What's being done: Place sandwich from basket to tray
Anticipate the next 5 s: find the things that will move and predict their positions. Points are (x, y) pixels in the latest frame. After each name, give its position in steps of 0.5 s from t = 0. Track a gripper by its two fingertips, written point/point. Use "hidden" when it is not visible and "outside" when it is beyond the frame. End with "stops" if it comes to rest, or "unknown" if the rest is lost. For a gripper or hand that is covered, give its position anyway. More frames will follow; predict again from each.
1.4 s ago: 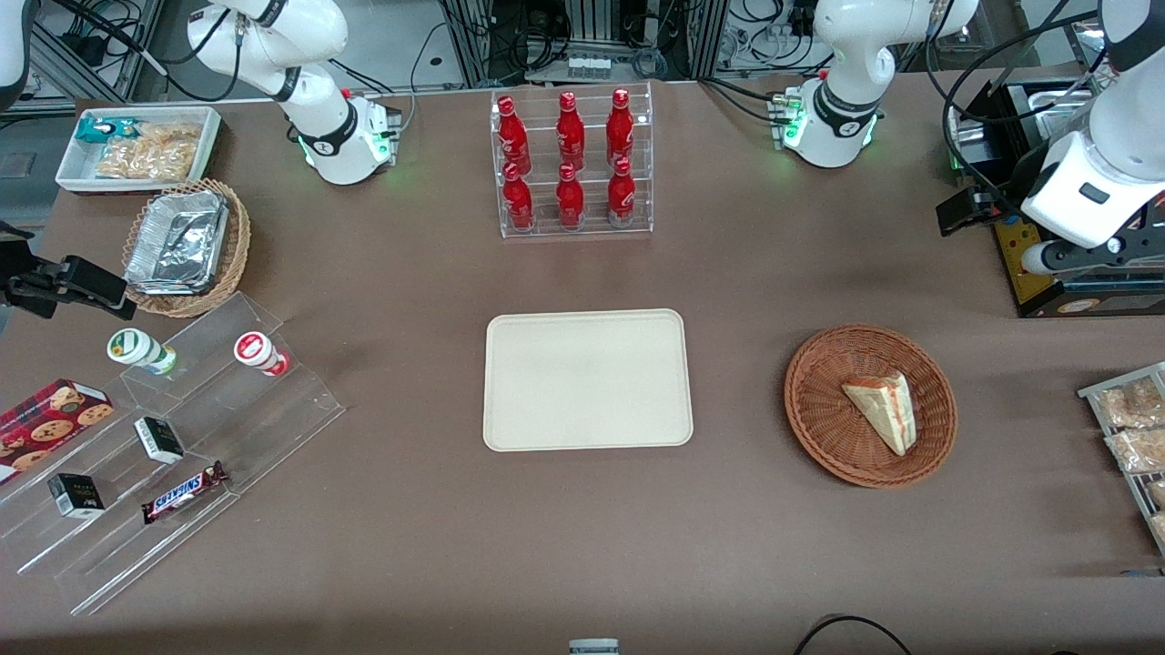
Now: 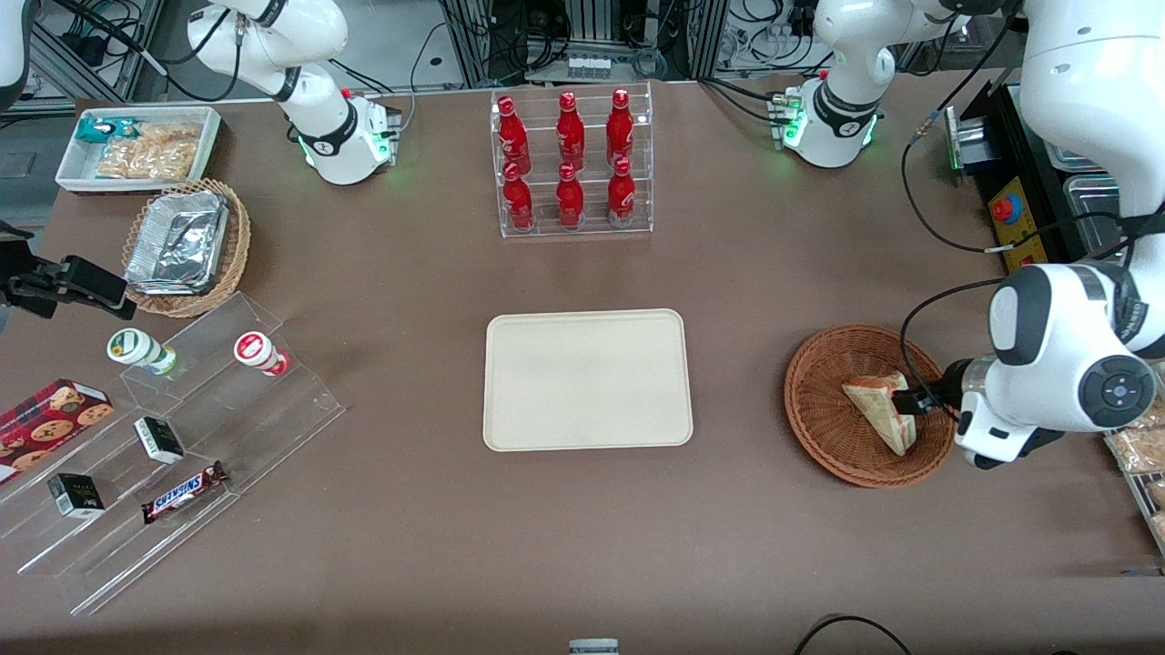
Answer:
wedge sandwich: (883, 409) (879, 412) (875, 416) (868, 419) (739, 408) (634, 385) (594, 386) stops
gripper: (899, 396)/(948, 373) (879, 405)/(922, 378) (867, 401)/(897, 377) (860, 404)/(869, 399) (720, 384)/(729, 382) (615, 347)/(623, 346) (589, 367)/(607, 364) (611, 394)/(662, 381) (765, 368)/(826, 356) (919, 288)/(987, 277) (954, 218)/(1029, 204)

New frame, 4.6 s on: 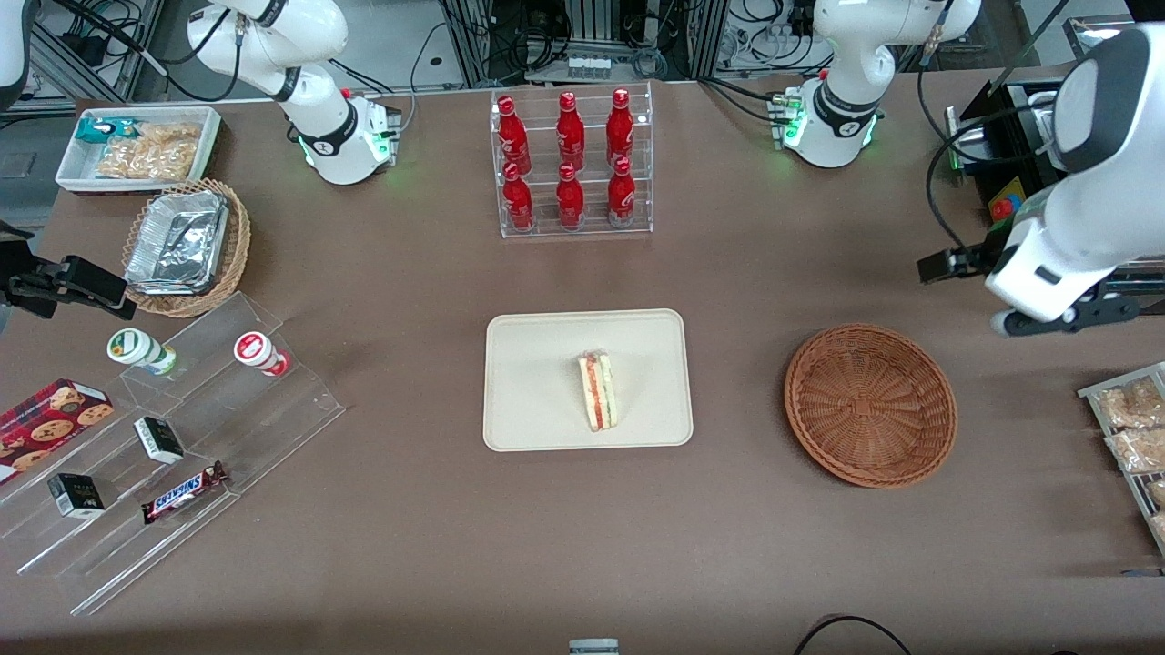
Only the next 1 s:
gripper: (929, 273)/(999, 262) (955, 216)/(1030, 202) (954, 218)/(1029, 204)

